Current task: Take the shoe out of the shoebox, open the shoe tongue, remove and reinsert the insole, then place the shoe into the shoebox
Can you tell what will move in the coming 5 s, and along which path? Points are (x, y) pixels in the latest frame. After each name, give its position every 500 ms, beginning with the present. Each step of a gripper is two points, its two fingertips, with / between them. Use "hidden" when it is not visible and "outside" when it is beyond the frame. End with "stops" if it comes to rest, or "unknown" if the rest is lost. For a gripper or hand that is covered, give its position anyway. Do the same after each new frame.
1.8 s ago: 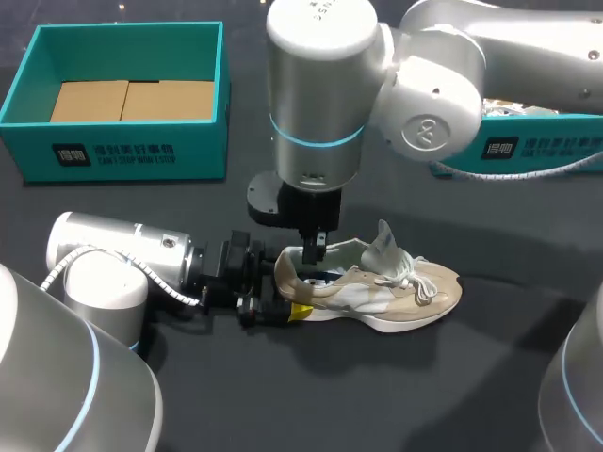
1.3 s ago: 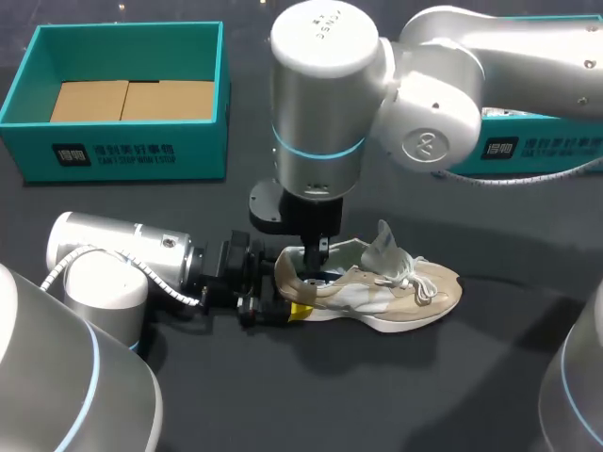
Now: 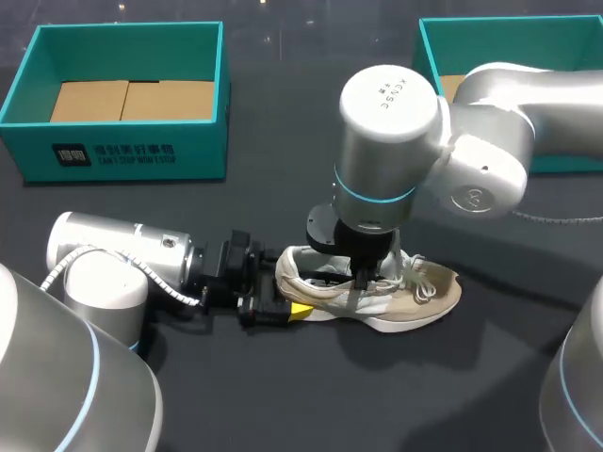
black and blue insole: (368, 293) (370, 292) (371, 292) (371, 290) (371, 284) (355, 277) (343, 272) (341, 270) (341, 270) (331, 266) (314, 255)
robot's right gripper: (358, 291)/(360, 271) (355, 304)/(356, 287) (355, 306)/(355, 303) (363, 294)/(363, 292) (372, 280)/(372, 277) (340, 269)/(339, 267) (334, 268)/(328, 250) (331, 271)/(324, 249) (316, 276)/(314, 263) (302, 268)/(302, 266) (291, 259)/(291, 258)

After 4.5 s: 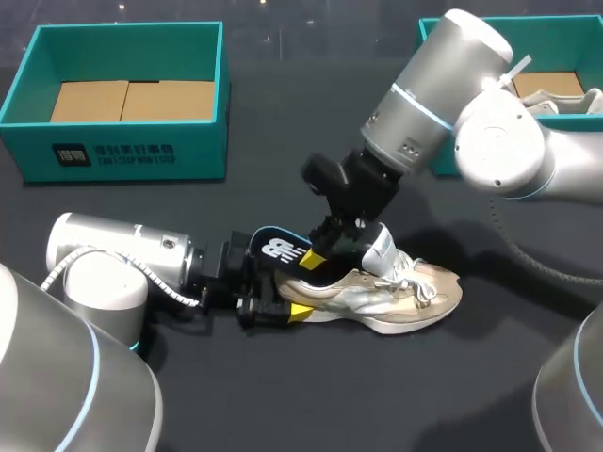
black and blue insole: (331, 266) (314, 255) (297, 219) (316, 200) (346, 189) (370, 196) (387, 215) (398, 218) (406, 220) stops
robot's left gripper: (312, 272)/(311, 311) (312, 272)/(311, 311) (312, 272)/(311, 311) (312, 272)/(311, 311) (312, 272)/(311, 311) (312, 272)/(311, 311) (312, 272)/(311, 311) (312, 272)/(311, 311) (312, 272)/(311, 311) (294, 265)/(290, 308) (274, 254)/(262, 299)
robot's right gripper: (302, 268)/(302, 266) (291, 259)/(291, 258) (250, 211)/(250, 209) (284, 192)/(284, 190) (323, 185)/(324, 183) (348, 183)/(348, 181) (372, 195)/(372, 193) (386, 200)/(386, 198) (390, 198)/(390, 197) stops

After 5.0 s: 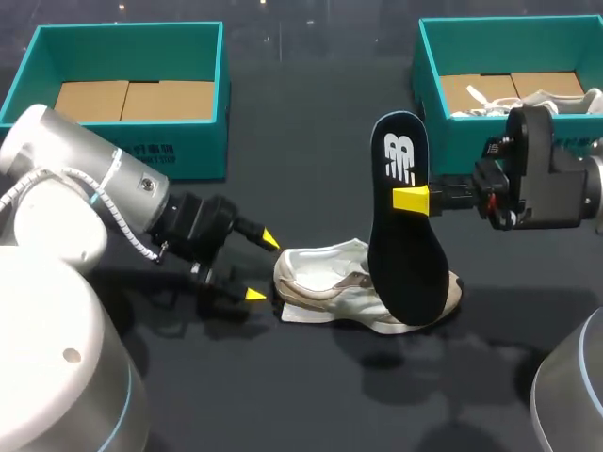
beige and white sneaker: (368, 286) (368, 286) (368, 286) (368, 286) (368, 286) (368, 286) (368, 286) (368, 286) (363, 281) (355, 274) (343, 269)
robot's left gripper: (274, 254)/(262, 299) (287, 257)/(279, 299) (295, 243)/(292, 284) (295, 245)/(293, 287) (320, 227)/(320, 270) (334, 219)/(336, 262) (349, 238)/(351, 265) (354, 260)/(355, 271) (355, 263)/(355, 264) (352, 252)/(351, 252) (345, 247)/(344, 248)

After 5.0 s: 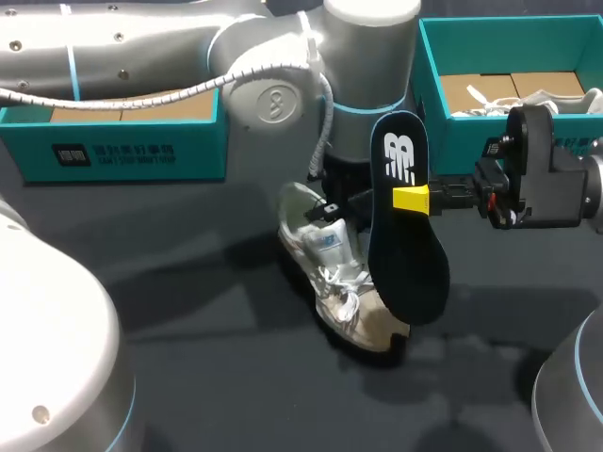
beige and white sneaker: (343, 269) (338, 271) (334, 277) (336, 282) stops
black and blue insole: (407, 221) (407, 221) (407, 221) (407, 221) (407, 221) (407, 221) (407, 221) (407, 221) (407, 221) (418, 201) (421, 179)
robot's left gripper: (345, 247)/(344, 248) (348, 254)/(347, 254) (342, 261)/(340, 261) (348, 267)/(347, 267) (380, 259)/(347, 259) (396, 214)/(342, 223) (398, 187)/(345, 203) (388, 167)/(344, 193) (390, 153)/(354, 187) (384, 116)/(361, 159) (373, 111)/(357, 154)
robot's right gripper: (391, 199)/(391, 197) (391, 199)/(391, 197) (391, 199)/(391, 197) (391, 199)/(391, 197) (391, 199)/(391, 197) (391, 199)/(391, 197) (391, 199)/(391, 197) (391, 199)/(391, 197) (391, 199)/(391, 197) (407, 176)/(406, 174) (409, 155)/(408, 155)

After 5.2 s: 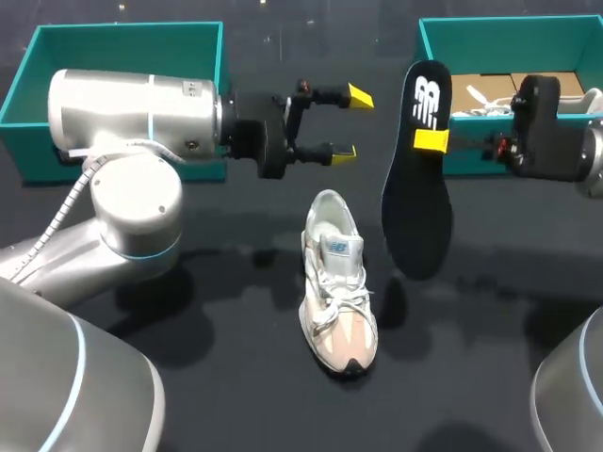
black and blue insole: (419, 172) (427, 156) (432, 142) (429, 140) (421, 140) (403, 137) (398, 136) (396, 135) (369, 141) (339, 148) (324, 131)
robot's left gripper: (371, 107)/(356, 151) (368, 98)/(355, 142) (367, 95)/(356, 139) (387, 106)/(377, 148) (396, 105)/(385, 148) (398, 115)/(391, 141) (397, 122)/(393, 137) (396, 128)/(395, 130) (371, 130)/(370, 132) (337, 144)/(337, 147) (323, 141)/(323, 144)
robot's right gripper: (415, 137)/(415, 137) (416, 115)/(416, 115) (426, 103)/(426, 104) (418, 107)/(418, 109) (409, 104)/(408, 107) (393, 103)/(393, 105) (386, 103)/(386, 106) (383, 103)/(383, 107) (405, 94)/(400, 130) (425, 104)/(418, 148) (428, 105)/(421, 149)

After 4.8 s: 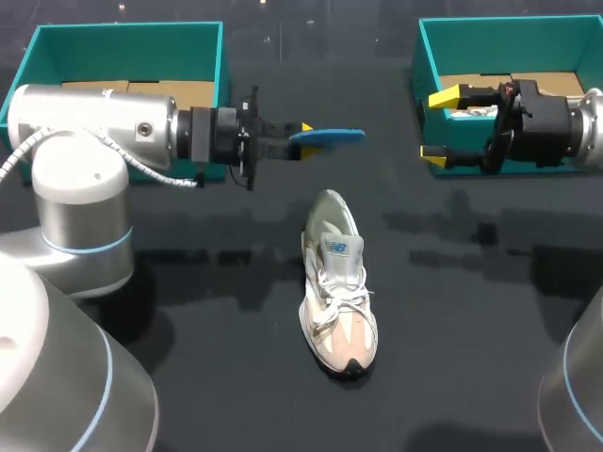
black and blue insole: (325, 139) (323, 119) (329, 89) (329, 89) (333, 91) (341, 112) (345, 128) (347, 132) stops
robot's left gripper: (325, 143)/(325, 146) (326, 129)/(326, 132) (333, 101)/(333, 103) (335, 99)/(336, 100) (338, 92)/(338, 92) (346, 103)/(346, 101) (348, 118)/(348, 115) stops
robot's right gripper: (428, 105)/(420, 149) (428, 105)/(421, 149) (428, 105)/(421, 149) (428, 105)/(421, 149) (428, 105)/(421, 149) (426, 109)/(421, 152) (420, 97)/(427, 137) (402, 76)/(427, 118) (369, 84)/(416, 115) (332, 97)/(392, 113) (304, 102)/(369, 109)

